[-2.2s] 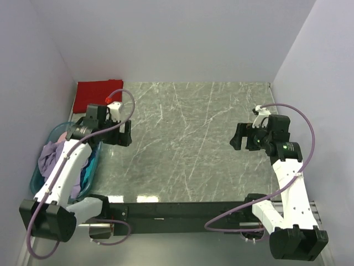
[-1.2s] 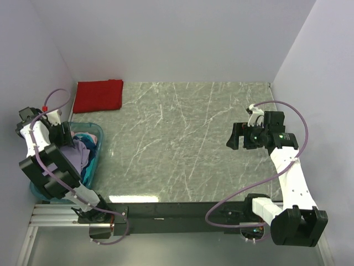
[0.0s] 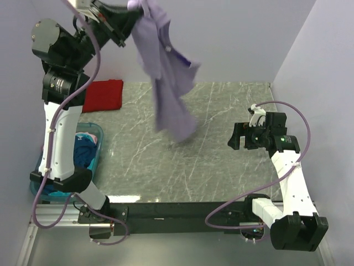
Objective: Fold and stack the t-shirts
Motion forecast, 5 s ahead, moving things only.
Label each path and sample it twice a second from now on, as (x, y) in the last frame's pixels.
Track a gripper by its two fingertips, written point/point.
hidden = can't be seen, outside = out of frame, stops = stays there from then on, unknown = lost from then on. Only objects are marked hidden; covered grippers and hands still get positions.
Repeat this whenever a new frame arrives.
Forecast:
lavender t-shirt: (167, 72) (193, 87) (187, 126) (187, 126) (187, 126) (187, 126) (188, 127) (196, 128) (205, 129) (197, 130) (196, 130)
robot's left gripper: (141, 9)/(141, 9) (153, 68)/(155, 70) (117, 118)/(129, 123) (132, 139)/(143, 144) (127, 143)/(139, 148) (122, 151)/(136, 156) (129, 156)/(131, 156) (128, 142)/(128, 142) (129, 128)/(129, 128) (119, 127)/(120, 126) (116, 130)/(121, 127)
robot's right gripper: (229, 143)/(245, 142) (234, 141)/(251, 139) (233, 141)/(248, 138) (229, 131)/(241, 132) (230, 138)/(241, 137) (232, 141)/(244, 139) (236, 141)/(236, 141) (254, 119)/(254, 119) (239, 105)/(239, 105) (230, 115)/(240, 112) (233, 141)/(240, 142)

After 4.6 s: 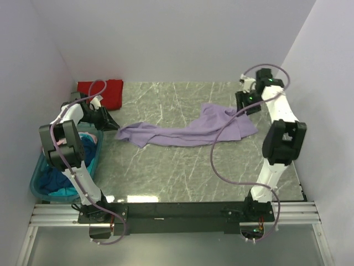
lavender t-shirt: (196, 130) (196, 130) (196, 130) (196, 130) (196, 130) (198, 129) (198, 129) (198, 129) (198, 129) (202, 116) (196, 100)
robot's left gripper: (118, 128)/(120, 127) (116, 130)/(120, 126) (114, 128)/(120, 126) (120, 135)/(126, 134) (120, 136)/(125, 135) (130, 149)/(134, 153) (127, 138)/(133, 143) (114, 135)/(122, 141) (118, 132)/(119, 133) (109, 95)/(109, 95) (87, 58)/(87, 58)
robot's right gripper: (236, 116)/(245, 115) (232, 141)/(239, 142) (236, 142)/(243, 143) (235, 142)/(239, 144) (236, 142)/(236, 142) (239, 130)/(239, 130) (241, 131)/(241, 131) (245, 126)/(245, 126) (245, 127)/(245, 127) (253, 102)/(253, 102) (275, 66)/(275, 66)

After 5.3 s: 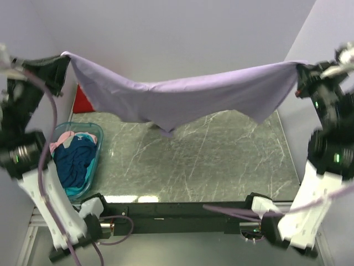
lavender t-shirt: (181, 97) (178, 149) (187, 163) (186, 156) (186, 148) (187, 139) (187, 142) (187, 144) stops
robot's left gripper: (67, 54)/(67, 54) (9, 58)/(9, 58) (74, 79)/(74, 79) (115, 100)/(115, 100) (122, 88)/(122, 88) (125, 92)/(125, 92) (125, 102)/(125, 102) (132, 129)/(132, 129) (135, 129)/(135, 129) (131, 131)/(137, 128) (142, 131)/(145, 130)
robot's right gripper: (300, 62)/(300, 62) outside (290, 84)/(290, 84) (257, 109)/(257, 109) (253, 98)/(253, 98) (252, 96)/(252, 96) (251, 102)/(251, 102) (255, 106)/(255, 106) (256, 105)/(256, 105) (253, 109)/(261, 110) (240, 121)/(244, 121)

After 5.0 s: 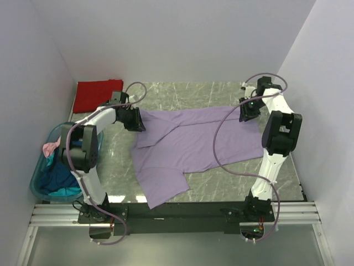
lavender t-shirt: (187, 145) (183, 144) (178, 142) (178, 142) (178, 142) (178, 142) (180, 143) (180, 143) (181, 145) (181, 149) (181, 149)
robot's left gripper: (142, 131)/(145, 130) (137, 122)/(139, 121) (133, 119)/(142, 118) (137, 128)/(146, 129) (136, 130)/(146, 131) (136, 131)/(145, 132) (131, 138)/(140, 140) (129, 149)/(134, 151) (129, 166)/(130, 167) (134, 137)/(141, 142) (144, 138)/(148, 142)
robot's right gripper: (240, 121)/(244, 121) (235, 122)/(240, 121) (245, 131)/(252, 128) (243, 143)/(250, 141) (242, 146)/(248, 145) (247, 147)/(247, 147) (254, 166)/(256, 165) (251, 150)/(255, 148) (245, 160)/(249, 159) (244, 139)/(248, 138) (240, 136)/(244, 135)

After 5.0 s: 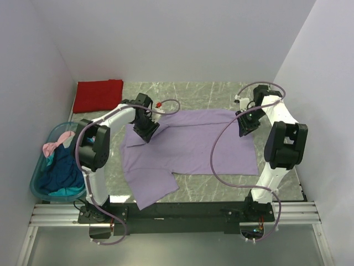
robot's left gripper: (144, 138)/(149, 142) (146, 137)/(146, 137) (139, 119)/(141, 120) (133, 115)/(138, 118) (142, 126)/(150, 128) (149, 128)/(155, 128) (154, 122)/(154, 122) (142, 116)/(147, 114) (147, 125)/(153, 124) (149, 129)/(156, 127) (153, 130)/(153, 130)
robot's right gripper: (240, 136)/(244, 135) (240, 138)/(243, 137) (239, 138)/(243, 138) (239, 138)/(242, 138) (240, 136)/(243, 135) (244, 132)/(248, 132) (247, 127)/(251, 127) (247, 126)/(250, 126) (244, 120)/(250, 122) (241, 124)/(245, 125) (243, 122)/(243, 122)

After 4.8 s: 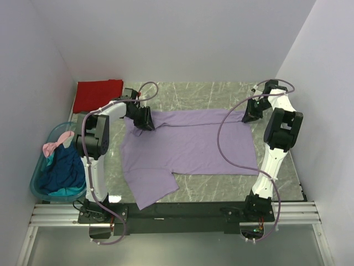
robot's left gripper: (151, 130)/(155, 129) (152, 129)/(152, 129) (150, 124)/(150, 124) (145, 125)/(145, 125) (145, 139)/(145, 139) (144, 141)/(147, 140) (125, 129)/(130, 128) (127, 134)/(132, 133) (129, 135)/(133, 134) stops
robot's right gripper: (242, 122)/(244, 122) (243, 122)/(243, 122) (246, 121)/(246, 121) (249, 121)/(249, 121) (249, 125)/(249, 125) (248, 130)/(251, 131) (229, 116)/(233, 117) (172, 118)/(175, 118) (154, 133)/(158, 133) (156, 141)/(161, 141) (153, 140)/(159, 141)

